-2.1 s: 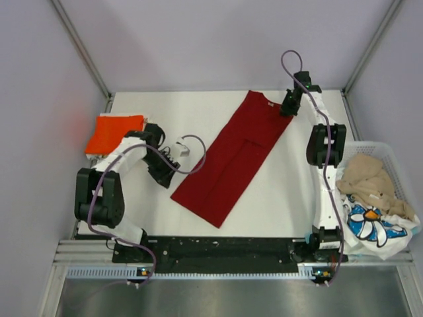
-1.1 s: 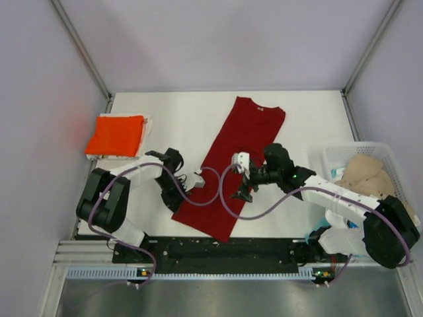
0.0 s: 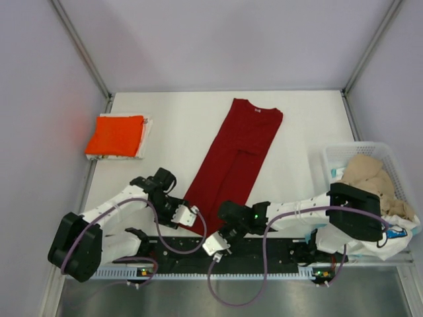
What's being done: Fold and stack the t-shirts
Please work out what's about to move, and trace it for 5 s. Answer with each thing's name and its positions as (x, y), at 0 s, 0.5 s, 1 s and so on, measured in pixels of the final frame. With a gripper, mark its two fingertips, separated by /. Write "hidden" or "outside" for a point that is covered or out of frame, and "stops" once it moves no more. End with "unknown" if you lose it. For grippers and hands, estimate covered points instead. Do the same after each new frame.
dark red t-shirt: (230, 169) (233, 165) (238, 153) (241, 148) (241, 148) (241, 148) (241, 148) (241, 148) (242, 150) stops
robot's left gripper: (178, 214)/(173, 225) (179, 207)/(179, 207) (200, 162)/(200, 162) (211, 146)/(211, 146) (212, 141)/(213, 145) (210, 123)/(213, 132) (199, 165)/(197, 176) (197, 169)/(196, 178) (196, 171)/(194, 179) (202, 172)/(200, 182) (210, 177)/(206, 187)
robot's right gripper: (222, 245)/(218, 240) (223, 232)/(223, 231) (242, 180)/(243, 179) (250, 157)/(251, 157) (254, 153)/(256, 152) (261, 150)/(268, 145) (243, 194)/(249, 182) (245, 197)/(250, 188) (248, 191)/(249, 190) (253, 197)/(254, 196) (251, 195)/(252, 194)

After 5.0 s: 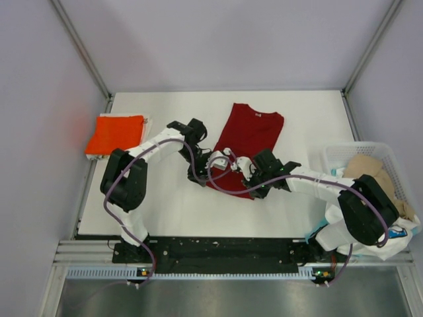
dark red t-shirt: (244, 152) (244, 153) (244, 153) (241, 160) (237, 174) (237, 181) (242, 180) (244, 180) (245, 176) (245, 171) (245, 169)
robot's left gripper: (210, 177)/(206, 187) (211, 177)/(208, 188) (211, 180)/(211, 180) (205, 184)/(205, 184) (200, 186)/(200, 186) (217, 159)/(217, 159) (224, 163)/(224, 163) (227, 152)/(227, 152) (226, 148)/(226, 148) (221, 129)/(225, 134) (225, 143)/(225, 143)
robot's right gripper: (251, 195)/(252, 194) (253, 197)/(254, 196) (255, 198)/(256, 197) (259, 201)/(259, 200) (255, 204)/(255, 203) (266, 181)/(267, 180) (265, 186)/(266, 185) (271, 171)/(272, 170) (272, 163)/(273, 162) (274, 148)/(278, 147) (277, 146)/(278, 146)

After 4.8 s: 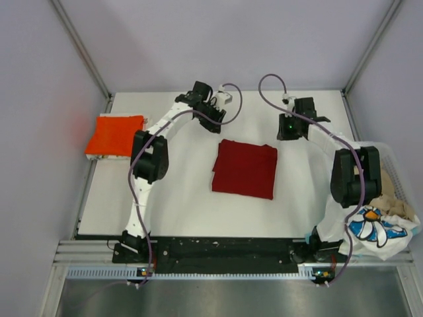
dark red t-shirt: (245, 169) (245, 169) (244, 164) (244, 162) (243, 162) (219, 158) (173, 150) (141, 141) (122, 132) (120, 131) (117, 133)
robot's left gripper: (217, 129)/(221, 132) (233, 146)/(234, 147) (219, 133)/(223, 134) (213, 143)/(220, 144) (225, 155)/(226, 155) (202, 150)/(202, 150) (158, 136)/(158, 136) (128, 120)/(128, 120) (108, 111)/(108, 111) (99, 111)/(101, 112) (88, 115)/(95, 118)
robot's right gripper: (278, 138)/(282, 137) (271, 156)/(272, 156) (268, 146)/(271, 146) (270, 149)/(280, 150) (265, 156)/(278, 159) (268, 150)/(287, 152) (271, 154)/(292, 154) stops

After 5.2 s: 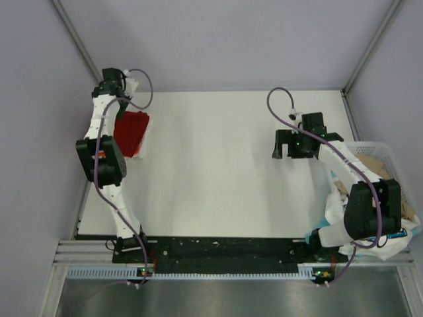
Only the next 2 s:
robot's left gripper: (112, 114)/(117, 116) (172, 134)/(186, 148) (157, 173)/(173, 185) (147, 166)/(164, 176) (148, 166)/(165, 176)
robot's right gripper: (274, 156)/(295, 155) (282, 147)/(305, 147) (291, 145)/(314, 149) (291, 154)/(313, 158) (291, 153)/(313, 157)

